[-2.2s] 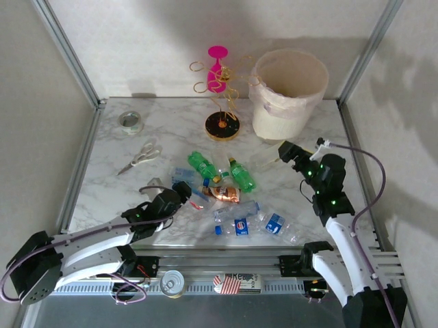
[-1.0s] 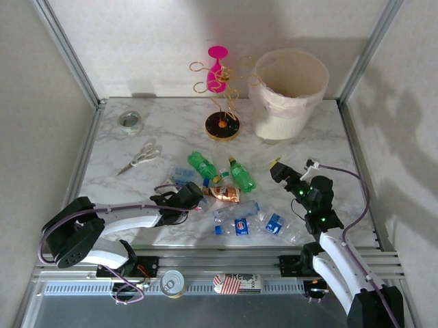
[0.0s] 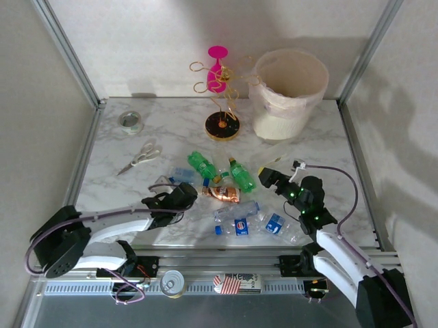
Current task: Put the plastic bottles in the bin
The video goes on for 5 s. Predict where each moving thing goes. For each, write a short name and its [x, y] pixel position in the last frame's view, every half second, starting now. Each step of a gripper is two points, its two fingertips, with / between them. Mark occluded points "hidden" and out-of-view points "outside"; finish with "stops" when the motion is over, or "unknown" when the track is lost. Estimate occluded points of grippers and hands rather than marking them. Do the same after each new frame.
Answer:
blue-capped bottle with blue and red label: [187, 199] [178, 177] [182, 170] [193, 162] [203, 153] [227, 134] [274, 86] [294, 61] [285, 70] [275, 80] hidden
robot's left gripper: [177, 196]/[185, 188] [176, 173]/[183, 165] [177, 167]/[183, 159] [178, 169]/[184, 160] [154, 165]/[161, 149] [154, 179]/[162, 163] [173, 178]/[186, 164] [173, 178]/[186, 165] [167, 183]/[180, 170] [166, 184]/[179, 171] [170, 185]/[183, 172]
robot's right gripper: [260, 169]/[274, 174] [217, 176]/[230, 171] [188, 187]/[198, 179] [185, 185]/[191, 180] [193, 180]/[201, 176] [223, 152]/[233, 149] [264, 105]/[276, 105] [282, 75]/[294, 78] [281, 81]/[293, 85] [282, 74]/[303, 80] [271, 114]/[294, 119]

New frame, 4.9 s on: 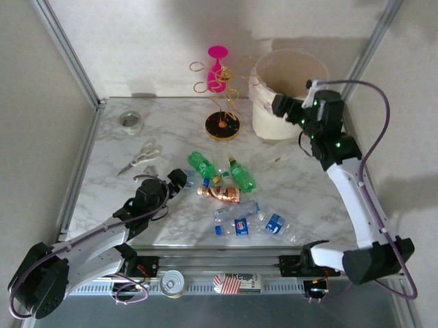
white-capped bottle with blue label: [280, 227] [280, 227] [276, 225] [272, 223] [268, 221] [269, 215] [271, 208] [272, 202] [278, 140] [288, 83] [291, 72]
robot's left gripper: [168, 185]/[182, 172] [172, 182]/[185, 170] [174, 182]/[188, 170] [175, 180]/[189, 169] [174, 178]/[187, 167] [174, 179]/[187, 167] [174, 179]/[187, 167] [173, 179]/[187, 167] [169, 179]/[183, 167] [166, 181]/[180, 169] [162, 185]/[175, 173]
robot's right gripper: [278, 98]/[301, 103] [251, 179]/[273, 182] [254, 218]/[279, 218] [266, 225]/[290, 225] [258, 216]/[281, 218] [259, 215]/[281, 216] [262, 213]/[281, 214] [266, 197]/[282, 200] [263, 136]/[275, 141] [283, 69]/[295, 75] [287, 60]/[298, 67]

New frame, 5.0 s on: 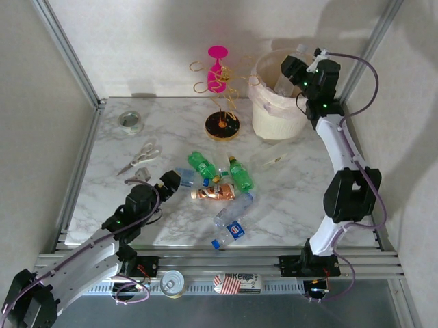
white-capped bottle with blue label: [291, 72] [272, 83] [275, 88] stops
blue-capped Pepsi bottle: [234, 231] [234, 231] [234, 231] [234, 231] [234, 231] [233, 231] [233, 230] [232, 221] [230, 197] [233, 182] [234, 178]
robot's left gripper: [162, 185]/[175, 173] [162, 187]/[177, 175] [175, 173]/[193, 166] [204, 201]/[220, 205] [223, 231]/[238, 242] [223, 224]/[240, 236] [224, 225]/[239, 237] [226, 227]/[237, 237] [230, 204]/[242, 211] [227, 182]/[239, 185] [235, 181]/[247, 185]
robot's right gripper: [287, 60]/[298, 67] [283, 60]/[303, 69] [257, 132]/[276, 136] [257, 160]/[274, 168] [258, 158]/[274, 167] [259, 158]/[276, 165] [260, 159]/[276, 166] [260, 158]/[277, 166] [255, 158]/[272, 164] [240, 158]/[251, 158] [235, 161]/[245, 159]

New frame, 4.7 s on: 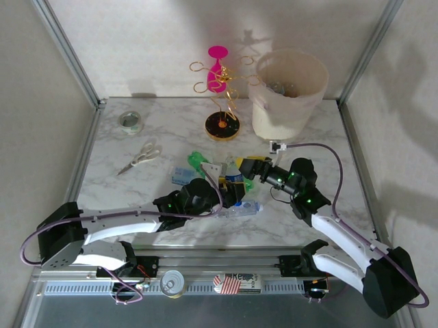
blue-capped Pepsi bottle: [234, 178] [235, 178] [236, 179] [244, 171] [267, 129] [292, 79] hidden hidden hidden hidden hidden
robot's left gripper: [232, 180]/[244, 184] [235, 180]/[247, 184] [239, 182]/[250, 188] [229, 175]/[248, 186] [191, 170]/[211, 169] [168, 185]/[186, 176] [163, 185]/[180, 175] [162, 185]/[178, 175] [161, 183]/[177, 172] [157, 181]/[171, 169] [158, 181]/[171, 169]
robot's right gripper: [237, 160]/[247, 159] [235, 163]/[245, 160] [233, 167]/[240, 163] [238, 161]/[245, 158] [271, 109]/[281, 111] [300, 55]/[310, 60] [299, 63]/[309, 70] [291, 52]/[312, 60] [279, 104]/[299, 113] [269, 157]/[287, 168] [264, 151]/[281, 165]

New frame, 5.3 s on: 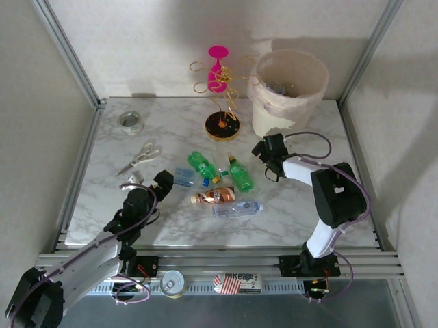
clear unlabelled bottle: [269, 156] [273, 154] [279, 158] [290, 154] [303, 112] [303, 99] [299, 96] [295, 93] stops
robot's left gripper: [156, 185]/[167, 172] [156, 186]/[167, 172] [156, 186]/[167, 173] [156, 186]/[167, 172] [158, 186]/[169, 172] [157, 183]/[167, 170] [155, 182]/[164, 168] [155, 184]/[163, 170] [161, 188]/[167, 171] [169, 180]/[176, 160] [180, 179]/[189, 159]
robot's right gripper: [259, 150]/[276, 164] [261, 156]/[275, 167] [266, 164]/[278, 172] [277, 158]/[288, 165] [292, 116]/[306, 121] [283, 60]/[299, 64] [279, 69]/[293, 73] [276, 59]/[299, 66] [254, 112]/[276, 111] [236, 163]/[254, 160] [244, 169]/[262, 166]

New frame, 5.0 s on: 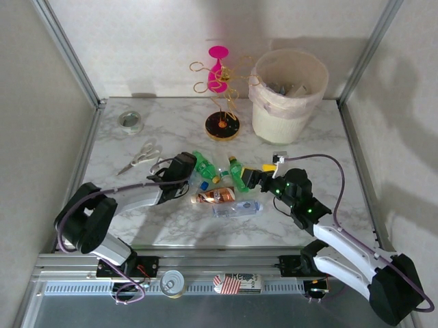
blue-capped bottle with pale blue label: [189, 177] [189, 176] [189, 176] [186, 173] [184, 170] [189, 162] [197, 164] [202, 164] [207, 160] [217, 150] [245, 111]
robot's left gripper: [180, 179]/[189, 159] [183, 181]/[192, 161] [182, 182]/[189, 167] [182, 182]/[189, 168] [176, 175]/[183, 164] [183, 162]/[190, 153] [190, 166]/[197, 159] [195, 166]/[200, 159] [195, 169]/[205, 157] [179, 159]/[189, 145] [163, 175]/[173, 159]
robot's right gripper: [244, 169]/[262, 166] [247, 168]/[266, 167] [248, 168]/[267, 166] [248, 167]/[267, 166] [240, 171]/[257, 167] [209, 178]/[222, 168] [198, 181]/[211, 172] [199, 179]/[207, 173] [202, 175]/[209, 169] [212, 167]/[220, 163] [237, 127]/[248, 125]

